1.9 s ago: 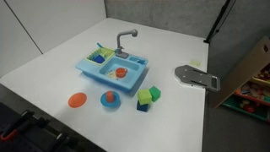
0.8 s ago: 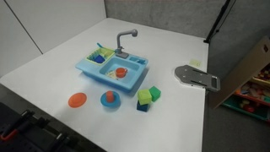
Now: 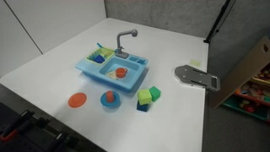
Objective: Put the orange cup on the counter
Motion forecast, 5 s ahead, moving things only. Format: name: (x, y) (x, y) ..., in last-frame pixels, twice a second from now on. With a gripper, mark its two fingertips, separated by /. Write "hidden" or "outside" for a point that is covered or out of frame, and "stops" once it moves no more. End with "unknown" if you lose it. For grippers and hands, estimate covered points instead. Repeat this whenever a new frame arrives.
gripper: outside outside (95, 25)/(70, 22) (95, 44)/(73, 38) (96, 45)/(74, 39) (97, 45)/(75, 39) (100, 44)/(80, 40) (106, 51)/(90, 46) (111, 68)/(96, 62) (114, 89)/(99, 82) (116, 98)/(101, 90)

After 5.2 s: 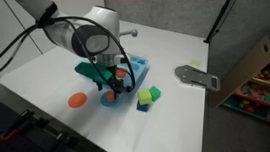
orange handleless cup: (110, 97) (110, 97) (110, 97) (110, 97) (109, 97) (110, 92) (108, 81) (106, 69) (105, 67) (101, 64) (94, 59)
gripper: (116, 98)/(101, 91) (116, 98)/(101, 91) (116, 95)/(101, 89) (115, 94)/(101, 88) (113, 99)/(103, 94) (112, 94)/(106, 92) (110, 83)/(104, 80) (108, 70)/(102, 67) (108, 69)/(102, 66) (103, 66)/(97, 64) (96, 60)/(90, 59)

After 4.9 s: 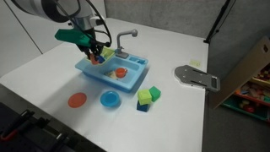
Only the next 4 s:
gripper: (97, 61)/(91, 59) (94, 60)/(88, 59) (96, 63)/(90, 62) (100, 62)/(88, 59) (107, 54)/(94, 51) (115, 51)/(101, 48) (113, 44)/(97, 39) (108, 23)/(88, 19) outside

